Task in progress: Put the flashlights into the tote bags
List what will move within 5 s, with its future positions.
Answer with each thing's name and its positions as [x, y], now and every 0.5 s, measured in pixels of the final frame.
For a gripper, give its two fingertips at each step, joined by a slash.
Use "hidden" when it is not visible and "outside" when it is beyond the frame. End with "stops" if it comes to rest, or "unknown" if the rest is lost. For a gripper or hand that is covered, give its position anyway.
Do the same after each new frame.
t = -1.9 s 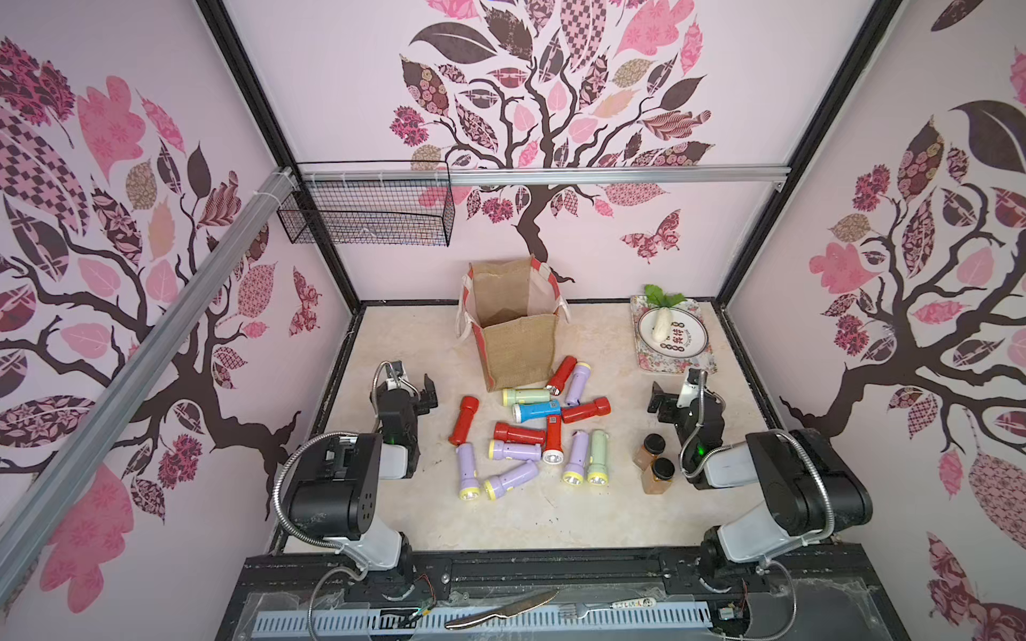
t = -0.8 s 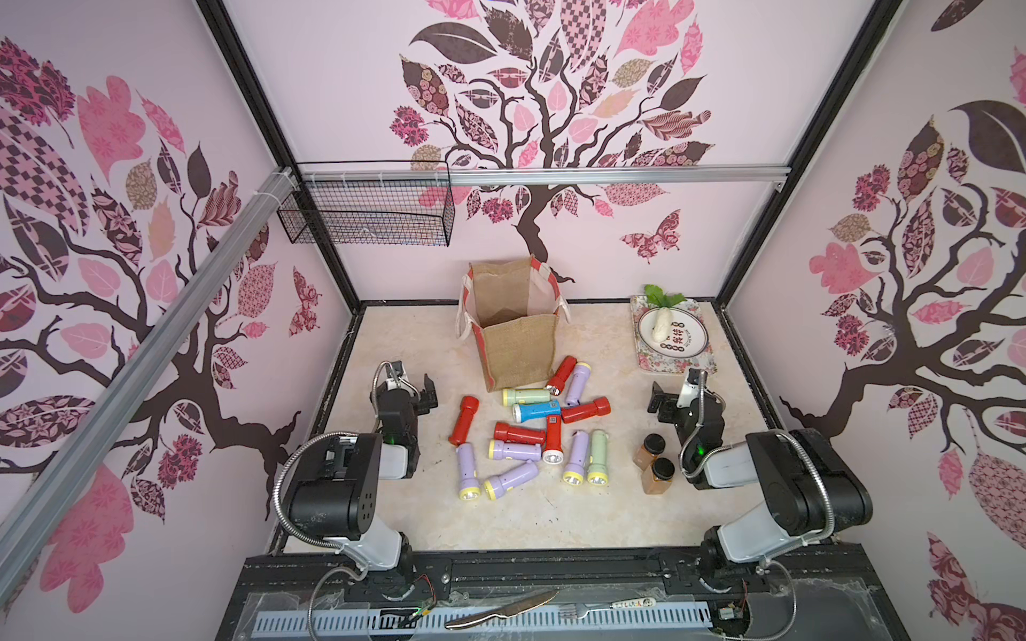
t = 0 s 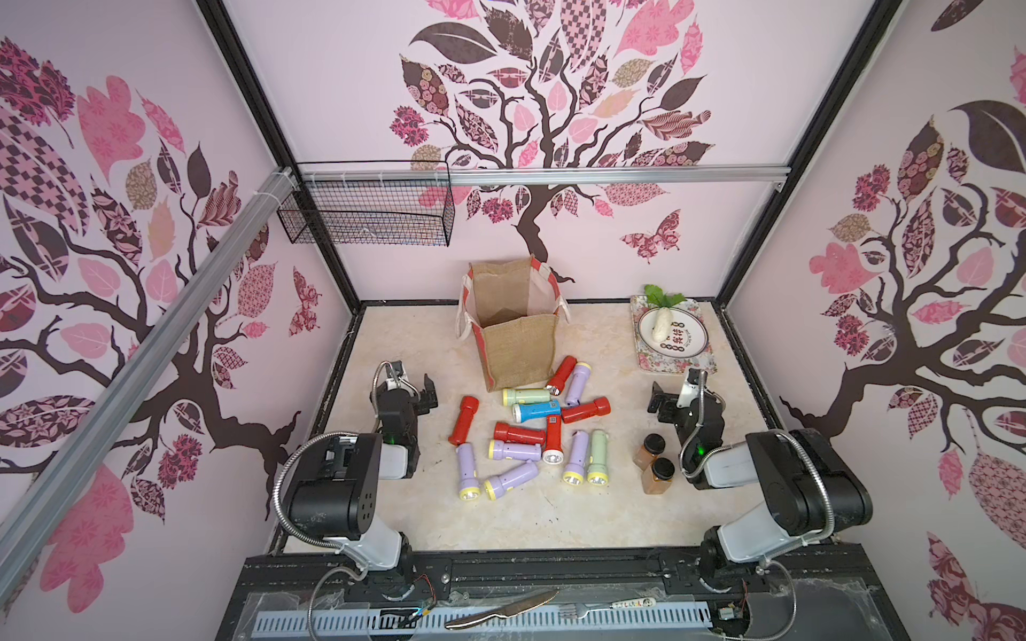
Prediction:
red flashlight: [463, 420] [463, 420] [463, 420] [463, 420] [463, 420] [463, 420] [463, 420] [462, 420] [459, 419] [454, 407] [447, 365]
robot's left gripper: [387, 383]/[425, 376] [387, 383]/[425, 376] [387, 383]/[425, 376] [376, 385]/[416, 375] [376, 400]/[415, 381] [418, 416]/[451, 401] [444, 424]/[471, 415] [445, 426]/[468, 420] [451, 423]/[465, 420] [448, 415]/[460, 411] [440, 369]/[453, 364]
robot's right gripper: [655, 384]/[694, 388] [655, 384]/[694, 388] [656, 382]/[694, 387] [664, 370]/[704, 376] [669, 343]/[711, 354] [620, 351]/[661, 350] [581, 380]/[614, 366] [577, 386]/[608, 372] [574, 388]/[604, 374] [573, 372]/[604, 357] [574, 366]/[606, 352]

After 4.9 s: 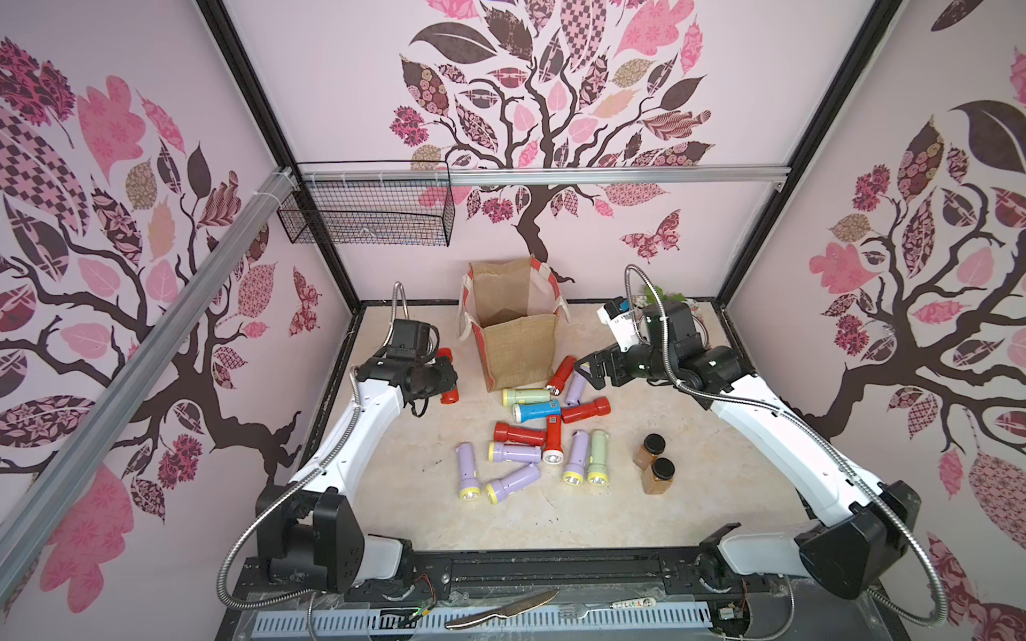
red flashlight: [447, 377] [447, 319] [472, 299] [497, 279] [500, 301] [500, 311] hidden hidden hidden hidden hidden
robot's left gripper: [441, 381]/[454, 377] [445, 324]/[457, 318] [466, 284]/[477, 278] [489, 282]/[500, 278] [492, 300]/[503, 297] [492, 302]/[503, 298] [487, 286]/[507, 280] [478, 267]/[501, 259] [465, 305]/[491, 297] [451, 340]/[481, 333] [448, 373]/[479, 368]
robot's right gripper: [574, 367]/[606, 352] [574, 362]/[605, 349] [573, 362]/[606, 350] [574, 362]/[606, 349] [573, 362]/[605, 349] [573, 362]/[605, 350] [574, 356]/[607, 344] [574, 351]/[609, 341] [574, 360]/[610, 353] [582, 363]/[618, 363] [578, 374]/[612, 379]

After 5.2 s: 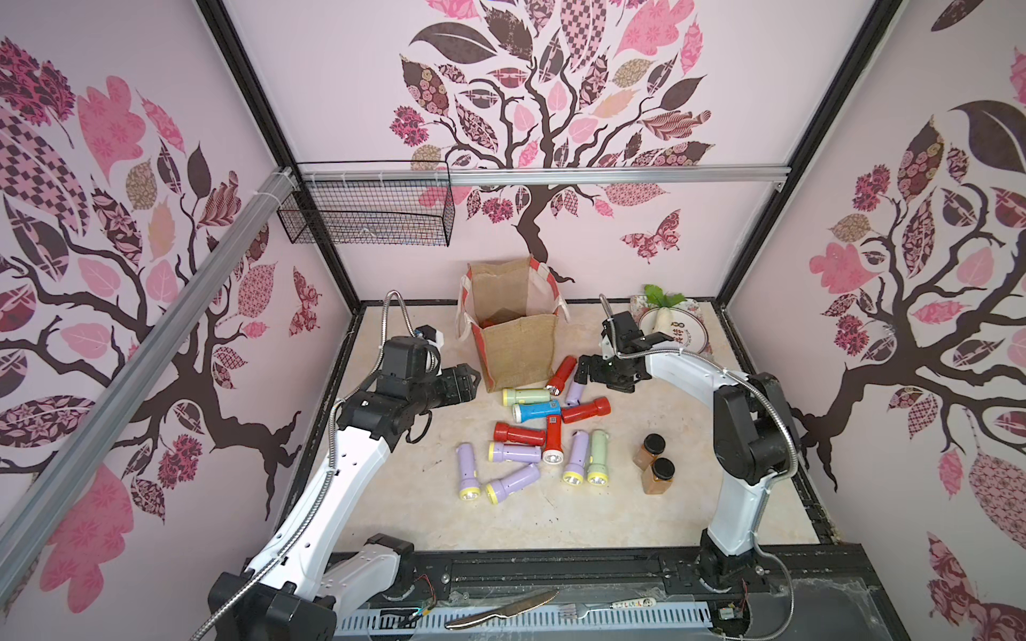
purple flashlight: [577, 383] [577, 383] [577, 383] [580, 383] [585, 385] [586, 375] [587, 368] [579, 365] [571, 357] stops
robot's left gripper: [449, 383]/[480, 377] [451, 387]/[481, 380] [452, 393]/[481, 385] [452, 394]/[481, 386] [454, 392]/[483, 384] [463, 386]/[490, 379] [483, 361]/[506, 355] [510, 342]/[533, 338] [534, 342]/[556, 338] [550, 335]/[567, 332] [558, 335]/[571, 333]
robot's right gripper: [576, 378]/[609, 385] [572, 377]/[602, 384] [570, 381]/[594, 387] [573, 383]/[592, 386] [576, 383]/[590, 385] [576, 381]/[589, 381] [576, 363]/[587, 359] [567, 364]/[576, 359] [559, 356]/[566, 349] stops

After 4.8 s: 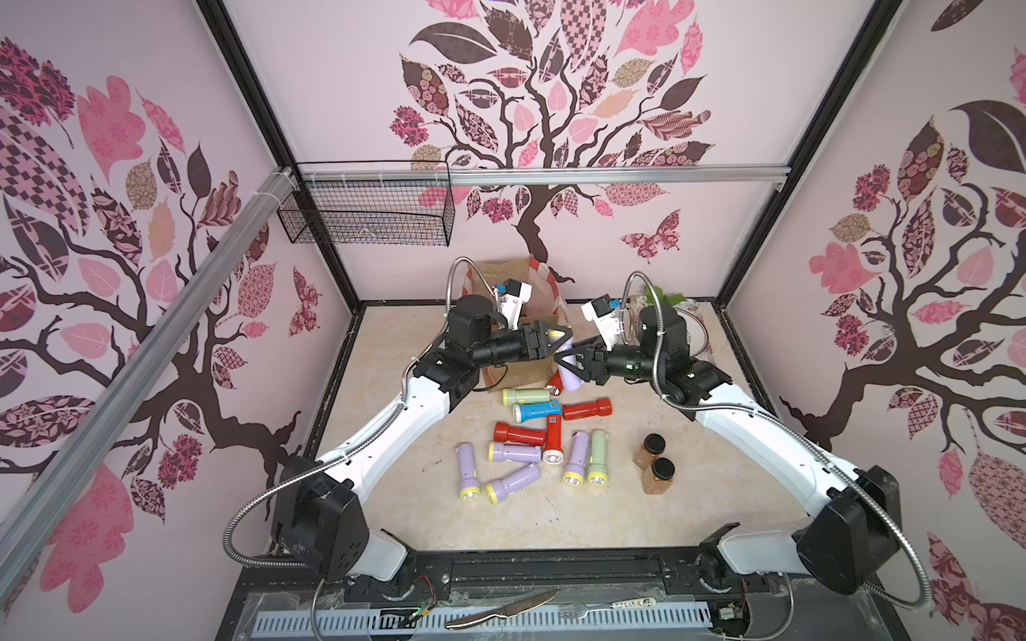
purple flashlight: [564, 357] [564, 357] [563, 358] [562, 359] [542, 342] [518, 310] [508, 294] [501, 297] [498, 308] [497, 311] hidden
robot's left gripper: [556, 336]/[571, 333] [560, 335]/[572, 333] [560, 335]/[574, 333] [561, 336]/[572, 335] [542, 324]/[556, 323] [505, 281]/[522, 279] [494, 267]/[511, 264] [492, 277]/[508, 276] [487, 300]/[502, 299] [482, 297]/[505, 297] [476, 270]/[506, 269]
robot's right gripper: [554, 358]/[561, 351] [553, 358]/[561, 352] [553, 358]/[560, 352] [552, 358]/[559, 352] [548, 355]/[568, 341] [551, 356]/[577, 342] [551, 346]/[578, 333] [553, 351]/[582, 340] [557, 355]/[589, 345] stops

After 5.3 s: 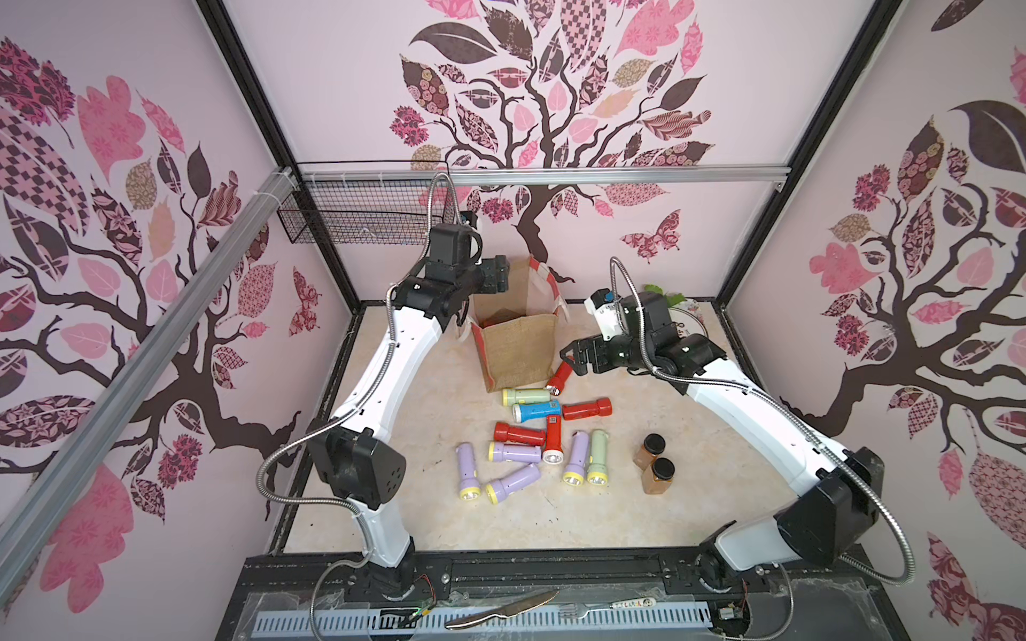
purple flashlight: [468, 471] [468, 471] [468, 471] [468, 471] [468, 471] [468, 471] [468, 471] [463, 466] [467, 405] [479, 340] [493, 292]
robot's left gripper: [473, 266]/[507, 266] [465, 333]/[505, 331] [452, 403]/[485, 395] [444, 450]/[474, 441] [449, 462]/[473, 453] [454, 467]/[474, 459] [459, 469]/[473, 463] [457, 460]/[470, 455] [461, 396]/[475, 392] [474, 330]/[488, 327] [487, 275]/[501, 272]
robot's right gripper: [560, 354]/[594, 344] [555, 357]/[585, 343] [547, 390]/[566, 364] [535, 421]/[549, 389] stops

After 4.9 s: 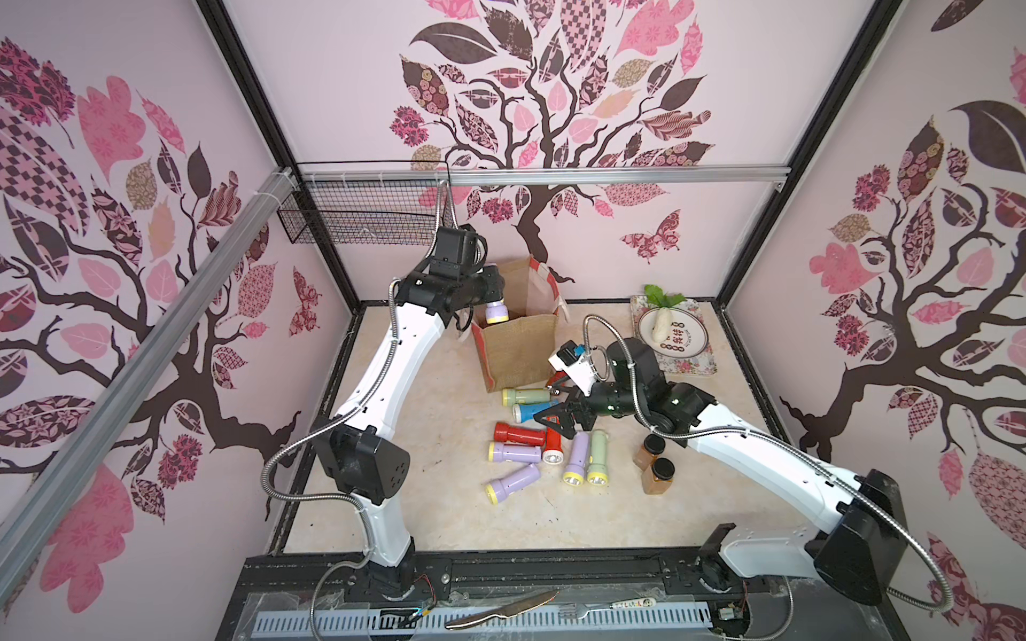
purple flashlight: [492, 296] [495, 272] [499, 282] [499, 292] [508, 312] hidden hidden hidden hidden hidden hidden
robot's left gripper: [485, 284]/[500, 281] [484, 259]/[497, 256] [487, 270]/[500, 269] [487, 280]/[500, 278] [483, 281]/[504, 278] [474, 255]/[503, 251] [470, 282]/[502, 279] [468, 342]/[502, 341] [467, 396]/[499, 395] [467, 430]/[496, 427] [467, 445]/[495, 438]
robot's right gripper: [535, 417]/[552, 387] [535, 419]/[553, 388] [536, 416]/[554, 386] [536, 415]/[555, 385] [537, 413]/[557, 383] [538, 409]/[559, 379] [541, 402]/[566, 373] [556, 391]/[587, 368] [572, 396]/[606, 382] [569, 408]/[603, 396] [567, 430]/[597, 419]

